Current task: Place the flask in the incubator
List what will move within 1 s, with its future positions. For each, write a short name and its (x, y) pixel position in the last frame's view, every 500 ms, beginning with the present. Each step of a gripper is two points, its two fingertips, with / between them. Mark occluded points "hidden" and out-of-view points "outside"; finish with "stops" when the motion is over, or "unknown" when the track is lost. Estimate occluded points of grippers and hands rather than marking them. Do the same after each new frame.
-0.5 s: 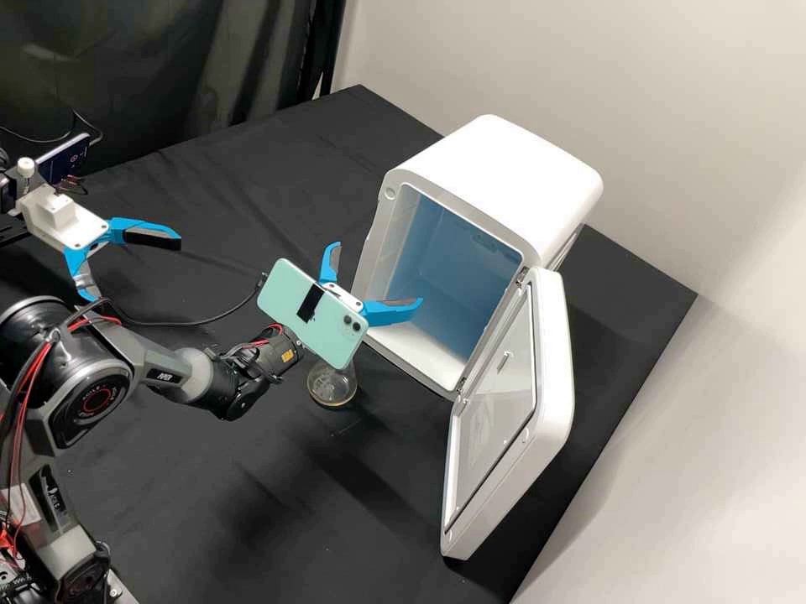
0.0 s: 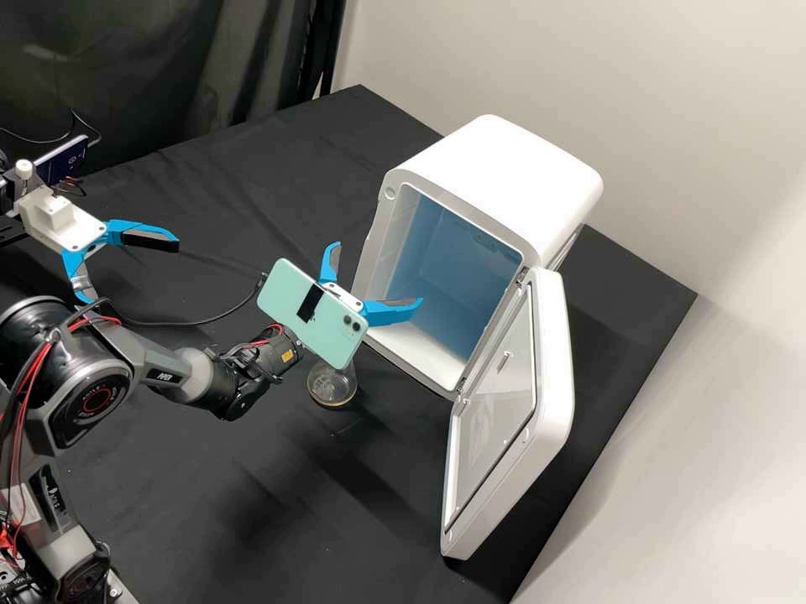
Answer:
right gripper: (340, 243)/(422, 301) (329, 257)/(413, 315) (322, 269)/(408, 330)

